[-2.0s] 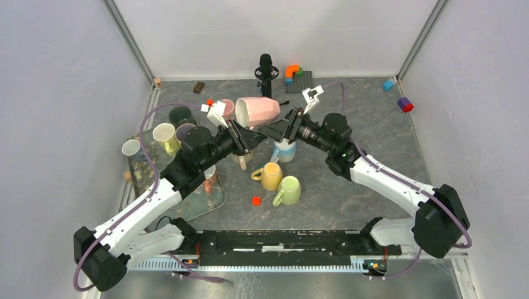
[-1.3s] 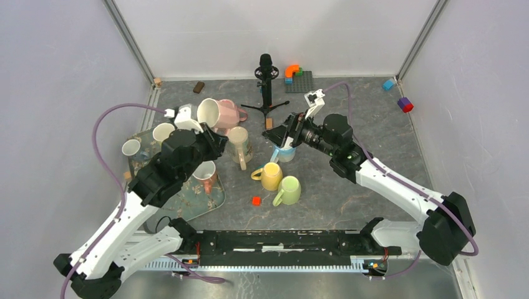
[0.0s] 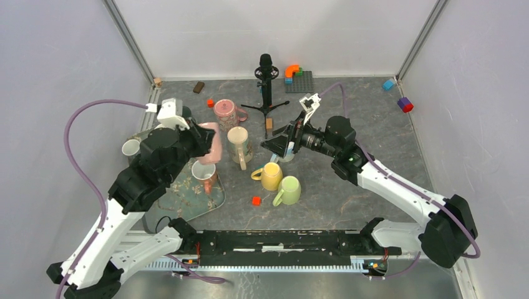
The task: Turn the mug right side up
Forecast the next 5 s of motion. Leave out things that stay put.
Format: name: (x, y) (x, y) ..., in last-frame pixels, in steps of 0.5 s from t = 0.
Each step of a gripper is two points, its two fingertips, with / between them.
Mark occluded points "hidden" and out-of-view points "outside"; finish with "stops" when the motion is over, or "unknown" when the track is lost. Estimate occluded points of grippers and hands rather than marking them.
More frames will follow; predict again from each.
pink faceted mug: (208, 143) (255, 131) (273, 125) (278, 123) (284, 125) (288, 124) (291, 124) (295, 124) stops
robot's left gripper: (209, 131)/(213, 130) (262, 119)/(263, 119) (279, 114)/(280, 114) (286, 111)/(287, 111) (296, 116)/(297, 116) (296, 116)/(296, 117) (292, 115)/(293, 115) (289, 116)/(291, 117) (285, 123)/(287, 123) (284, 126)/(286, 126) (283, 129)/(287, 129)
robot's right gripper: (261, 143)/(272, 133) (265, 134)/(272, 124) (284, 132)/(284, 119) (286, 131)/(283, 120) (287, 128)/(282, 120) (287, 125)/(286, 120) (288, 124)/(294, 119) (290, 126)/(302, 120) (290, 129)/(305, 121) stops

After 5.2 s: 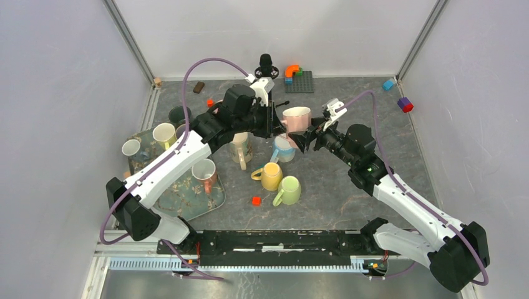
pink faceted mug: (296, 126) (294, 129) (291, 133) (289, 135) (285, 136) (267, 130) (218, 119) hidden hidden hidden hidden
robot's left gripper: (283, 131)/(286, 131) (281, 142)/(284, 143) (280, 147)/(284, 148) (280, 150)/(284, 151) (279, 149)/(282, 150) (260, 137)/(263, 138) (215, 127)/(219, 127) (176, 141)/(180, 140) (171, 158)/(174, 156) (177, 170)/(180, 168) (182, 173)/(185, 171)
robot's right gripper: (289, 133)/(305, 121) (287, 140)/(301, 124) (286, 143)/(299, 126) (284, 145)/(297, 128) (280, 142)/(295, 121) (280, 141)/(295, 119) (279, 142)/(295, 122) (278, 144)/(293, 124) (278, 146)/(292, 125) (281, 146)/(297, 125) (281, 147)/(297, 126)

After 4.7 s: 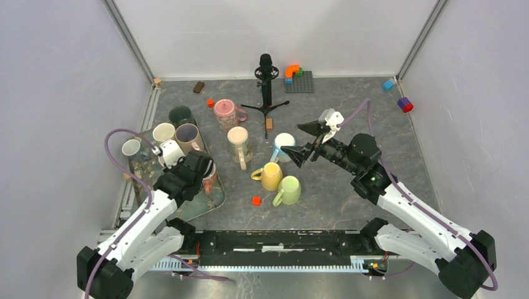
robot's left gripper: (179, 172)/(182, 170) (182, 172)/(185, 170) (181, 173)/(184, 171) (180, 175)/(183, 173) (178, 176)/(184, 172) (174, 173)/(185, 164) (184, 161)/(204, 149) (212, 162)/(233, 157) (243, 182)/(263, 186) (266, 197)/(283, 206) (285, 201)/(299, 209)
robot's right gripper: (281, 146)/(297, 126) (281, 147)/(297, 127) (280, 147)/(295, 127) (279, 148)/(294, 128) (279, 148)/(294, 128) (278, 149)/(292, 130) (279, 148)/(295, 131) (282, 146)/(302, 136) (288, 180)/(310, 172) (310, 175)/(334, 173) (316, 179)/(340, 176)

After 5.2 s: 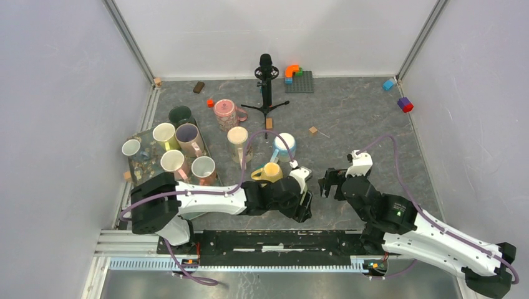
light green mug: hidden (297, 191) (296, 191) (296, 191) (296, 190) (296, 189) (296, 187) (296, 181) (286, 160) (273, 143) (264, 135)
robot's left gripper: (297, 206)/(311, 214) (266, 190)/(284, 196) (241, 184)/(259, 185) (240, 184)/(259, 185) (241, 184)/(259, 185) (241, 184)/(259, 185) (247, 187)/(264, 188) (258, 190)/(273, 191) (272, 183)/(282, 182) (277, 171)/(278, 168) (271, 161)/(268, 160)
robot's right gripper: (319, 180)/(343, 178) (307, 192)/(329, 187) (295, 204)/(314, 198) (294, 200)/(309, 197) (296, 196)/(305, 193) (297, 198)/(303, 196) (300, 197)/(303, 196) (301, 192)/(303, 192) (292, 169)/(294, 168) (278, 154)/(279, 153) (269, 150)/(270, 149)

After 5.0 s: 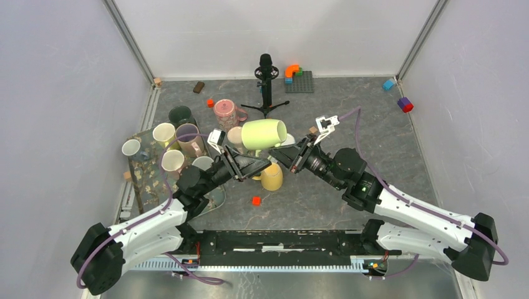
light green mug: (264, 135) (259, 138) (258, 141) (258, 142) (241, 143) (191, 135) (166, 133) (137, 138) (122, 152) (128, 155) (137, 157)
robot's left gripper: (271, 161)/(268, 160) (270, 162)/(268, 161) (269, 162)/(268, 162) (264, 163)/(264, 163) (250, 162)/(252, 161) (202, 154)/(205, 153) (175, 152)/(179, 150) (153, 154)/(155, 152) (139, 168)/(141, 166) (142, 172)/(145, 169) (153, 180)/(155, 177)
robot's right gripper: (269, 150)/(270, 149) (265, 154)/(266, 153) (265, 155)/(266, 155) (264, 160)/(266, 158) (260, 162)/(271, 155) (264, 159)/(281, 148) (273, 162)/(291, 149) (283, 156)/(302, 141) stops

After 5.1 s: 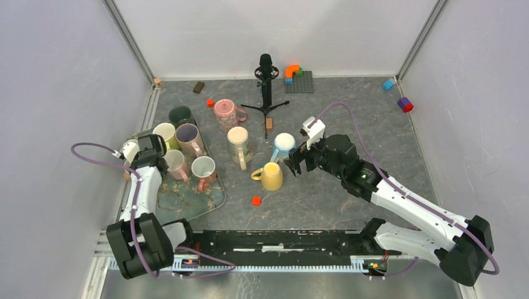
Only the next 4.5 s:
light green mug: (138, 157) (138, 157) (138, 157) (138, 157) (138, 157) hidden hidden hidden (139, 170) (139, 170)
robot's left gripper: (154, 180)/(155, 178) (155, 179)/(157, 177) (155, 180)/(156, 178) (154, 180)/(156, 177) (150, 184)/(157, 173) (148, 188)/(157, 174) (144, 187)/(156, 167) (158, 157)/(176, 138) (216, 147)/(240, 142) (226, 158)/(249, 157)
robot's right gripper: (284, 160)/(302, 144) (284, 161)/(302, 145) (283, 162)/(301, 146) (282, 163)/(300, 147) (282, 164)/(299, 148) (282, 165)/(299, 148) (281, 166)/(298, 150) (283, 163)/(301, 148) (287, 158)/(308, 149) (276, 145)/(299, 142)

